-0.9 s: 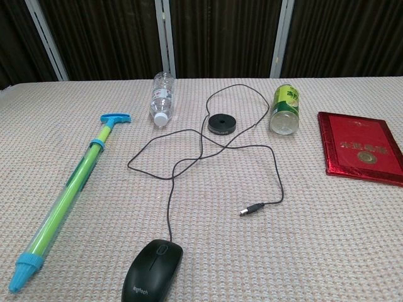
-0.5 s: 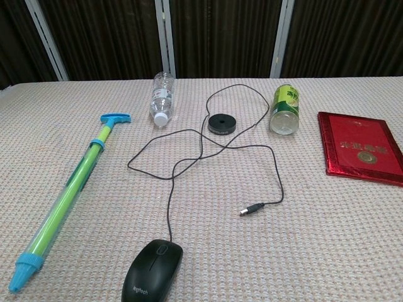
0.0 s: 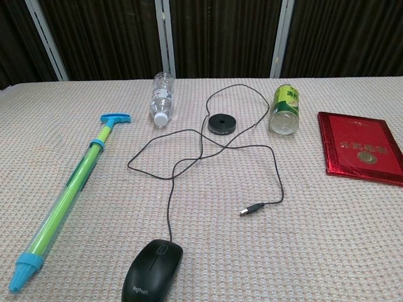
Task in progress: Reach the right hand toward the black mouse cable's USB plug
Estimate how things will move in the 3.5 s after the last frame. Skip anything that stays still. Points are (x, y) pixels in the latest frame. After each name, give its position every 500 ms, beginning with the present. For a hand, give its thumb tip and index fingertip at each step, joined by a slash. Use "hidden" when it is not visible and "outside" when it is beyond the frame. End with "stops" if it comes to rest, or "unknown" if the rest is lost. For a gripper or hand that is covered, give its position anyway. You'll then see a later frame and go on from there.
black USB plug of mouse cable: (251, 209) (251, 209) (251, 209) (251, 209) (251, 209) (252, 209) (249, 210) (248, 161)
right robot hand: outside outside (319, 211)/(312, 186) (296, 215)/(287, 188) (267, 218)/(260, 195) (255, 215)/(252, 202) (248, 215)/(248, 206) (246, 164)/(248, 159)

